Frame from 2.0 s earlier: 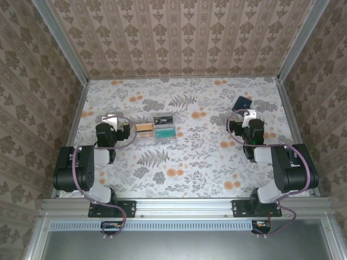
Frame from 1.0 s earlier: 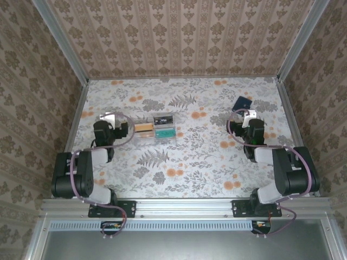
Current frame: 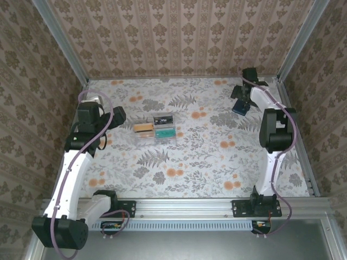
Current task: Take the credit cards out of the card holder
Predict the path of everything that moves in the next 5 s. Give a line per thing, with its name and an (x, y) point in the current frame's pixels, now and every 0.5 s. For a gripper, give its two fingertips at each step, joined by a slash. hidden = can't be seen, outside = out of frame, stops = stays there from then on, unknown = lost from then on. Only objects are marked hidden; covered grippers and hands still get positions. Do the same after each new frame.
dark blue card holder: (242, 106) (241, 107) (228, 124) (208, 146) (200, 154) (199, 155) (198, 156) (197, 157) (195, 158) (192, 160) (190, 163)
robot's left gripper: (100, 118)/(119, 111) (98, 121)/(118, 113) (100, 118)/(120, 111) (108, 117)/(126, 111) (115, 118)/(134, 113) (116, 119)/(135, 113) (117, 119)/(135, 113) (130, 122)/(143, 118) (166, 150)/(166, 150) (179, 158)/(179, 158) (183, 163)/(184, 163)
robot's right gripper: (238, 96)/(254, 102) (239, 102)/(250, 107) (229, 118)/(239, 121) (206, 146)/(217, 146) (197, 150)/(208, 148) (197, 152)/(204, 151) (200, 152)/(204, 151) (202, 151)/(202, 151) (198, 154)/(198, 154) (194, 162)/(194, 162) (194, 161)/(194, 161)

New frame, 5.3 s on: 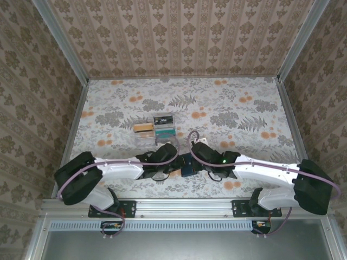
dark blue card holder: (188, 165) (181, 165) (185, 164) (187, 164) (187, 164) (187, 165) (186, 165) (185, 165) (185, 165) (187, 164) (188, 163)
robot's left gripper: (181, 163)/(182, 162) (156, 151)/(168, 146) (149, 154)/(164, 149) (154, 158)/(168, 154) (168, 160)/(177, 157) (173, 164)/(183, 162) (178, 163)/(187, 161) (177, 159)/(186, 157) (171, 165)/(181, 163) (174, 164)/(184, 162) (177, 163)/(188, 161)
robot's right gripper: (194, 159)/(195, 158) (185, 154)/(185, 154) (195, 153)/(195, 153) (204, 160)/(209, 159) (204, 162)/(205, 162) (205, 163)/(206, 163) stops

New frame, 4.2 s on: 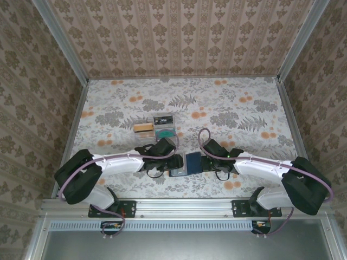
robot's left gripper: (171, 166)/(180, 164) (176, 164)/(186, 161) (180, 162)/(191, 160) (188, 159)/(200, 157) (184, 160)/(196, 158) (172, 163)/(178, 162) (172, 167)/(175, 167) stops
robot's right gripper: (204, 164)/(205, 164) (205, 165)/(206, 165) (207, 165)/(208, 165) (206, 165)/(207, 165) (206, 161)/(210, 161) (201, 160)/(208, 160) (189, 162)/(198, 161) (192, 165)/(202, 164) (190, 165)/(199, 165) (181, 162)/(189, 161) (193, 161)/(202, 161)

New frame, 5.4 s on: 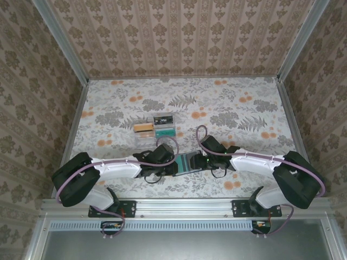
robot's left gripper: (173, 170)/(176, 169) (173, 170)/(176, 169) (171, 169)/(174, 169) (166, 166)/(170, 166) (169, 170)/(172, 170) stops
robot's right gripper: (192, 164)/(201, 164) (183, 162)/(191, 163) (176, 165)/(184, 166) (189, 160)/(198, 160) (194, 163)/(203, 163) (195, 164)/(205, 164) (196, 164)/(206, 163) (190, 165)/(199, 164) (189, 161)/(199, 161) (184, 160)/(192, 160) (181, 163)/(190, 163)

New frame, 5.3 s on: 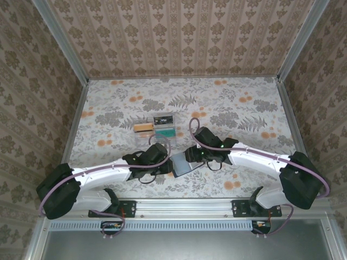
robot's left gripper: (168, 166)/(171, 166) (169, 166)/(172, 166) (170, 165)/(172, 165) (170, 166)/(173, 166) (171, 166)/(177, 165) (172, 166)/(181, 164) (169, 165)/(177, 163) (167, 166)/(175, 165) (169, 167)/(177, 165) (169, 166)/(180, 164) (171, 165)/(180, 163)
robot's right gripper: (188, 156)/(196, 155) (196, 157)/(203, 155) (195, 162)/(199, 161) stops

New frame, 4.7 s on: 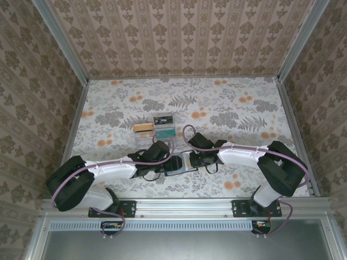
dark blue card holder: (181, 164) (181, 164) (180, 164) (180, 164) (180, 164) (180, 164) (181, 164) (185, 163) (191, 162) (197, 161) (197, 161)
robot's left gripper: (170, 165)/(180, 164) (172, 164)/(181, 163) (171, 165)/(183, 164) (168, 166)/(182, 164) (167, 166)/(179, 165) (169, 166)/(181, 165) (172, 165)/(183, 164) (174, 164)/(187, 163) (179, 162)/(192, 161) (183, 161)/(196, 161) (184, 163)/(184, 163)
robot's right gripper: (193, 162)/(196, 162) (193, 162)/(196, 162) (192, 163)/(196, 162) (192, 163)/(196, 162) (192, 163)/(196, 162) (192, 163)/(196, 162) (192, 163)/(196, 162) (191, 163)/(197, 162) (207, 159)/(216, 159) (210, 156)/(219, 157) (201, 159)/(203, 160)

